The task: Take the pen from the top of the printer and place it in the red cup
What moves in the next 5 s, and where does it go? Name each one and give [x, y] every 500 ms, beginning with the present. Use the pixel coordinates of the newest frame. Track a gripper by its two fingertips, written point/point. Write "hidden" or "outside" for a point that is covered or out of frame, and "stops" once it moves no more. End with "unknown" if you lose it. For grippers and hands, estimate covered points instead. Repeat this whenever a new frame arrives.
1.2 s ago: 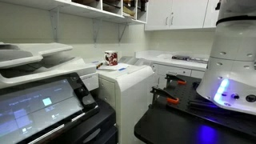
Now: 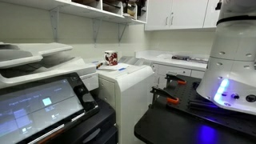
orange and black pen: [100, 65] [100, 65] [100, 65] [100, 65] [100, 65] [99, 65] [94, 62] [91, 54] [95, 46] [102, 44] [107, 45]
gripper: [137, 16]/[125, 13] [120, 42]/[105, 41] [112, 54]/[98, 54] [106, 61]/[93, 61] [101, 65]/[90, 66] [96, 67]/[91, 67] [93, 67]/[91, 67] [91, 55]/[88, 55] [94, 47]/[91, 47] [104, 41]/[101, 40] [107, 43]/[105, 42]

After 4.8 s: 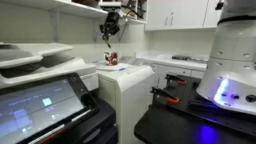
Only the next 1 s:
orange and black pen: [107, 42] [108, 49] [110, 56]
gripper: [106, 40]/[104, 40] [107, 48]/[105, 48] [108, 47]/[102, 46]

